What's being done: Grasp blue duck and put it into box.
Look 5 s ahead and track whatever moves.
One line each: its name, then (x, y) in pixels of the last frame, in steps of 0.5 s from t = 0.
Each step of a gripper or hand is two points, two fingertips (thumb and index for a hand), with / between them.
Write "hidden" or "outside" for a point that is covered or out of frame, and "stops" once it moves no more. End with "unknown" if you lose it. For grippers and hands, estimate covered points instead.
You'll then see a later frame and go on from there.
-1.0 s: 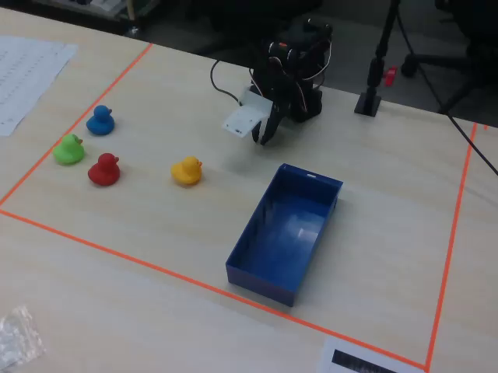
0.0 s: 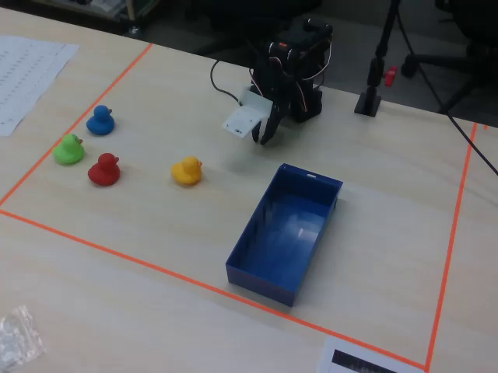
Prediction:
blue rubber duck: (100, 121) (100, 121) (100, 121) (100, 121) (100, 121) (100, 121) (101, 122) (101, 121) (98, 109) (137, 121) (204, 148)
black robot gripper: (256, 142)/(263, 145) (232, 130)/(241, 136) (208, 117)/(219, 127) (178, 103)/(189, 118) (125, 83)/(131, 106) (101, 84)/(103, 108) (95, 93)/(94, 117) (92, 109)/(94, 130) (83, 104)/(83, 114) (122, 122)/(122, 128) (193, 156)/(194, 161)
first person's hand: outside outside outside outside outside (496, 134)/(486, 128) (494, 163)/(474, 150) (492, 180)/(481, 176) (494, 170)/(484, 170) outside outside
second person's right hand: outside outside outside outside outside outside outside (279, 7)/(288, 14) (302, 16)/(312, 24) (293, 19)/(304, 27) (264, 18)/(274, 25)

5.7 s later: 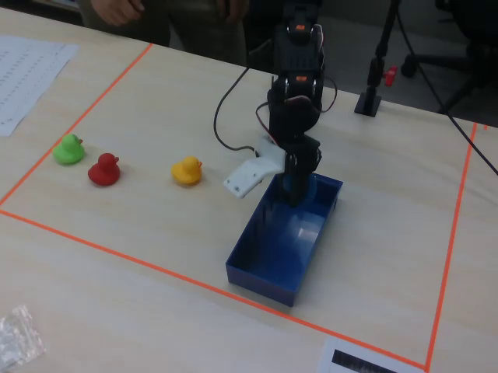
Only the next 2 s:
blue rubber duck: (299, 186) (292, 208) (292, 222) stops
black robot gripper: (292, 204)/(296, 207) (263, 170)/(268, 173) (247, 137)/(253, 139) (259, 142)/(264, 143) (261, 145)/(267, 146)
second person's left hand: (142, 10)/(135, 19) (136, 11)/(126, 18) (129, 9)/(119, 14) (124, 15)/(114, 17) (115, 24)/(107, 25)

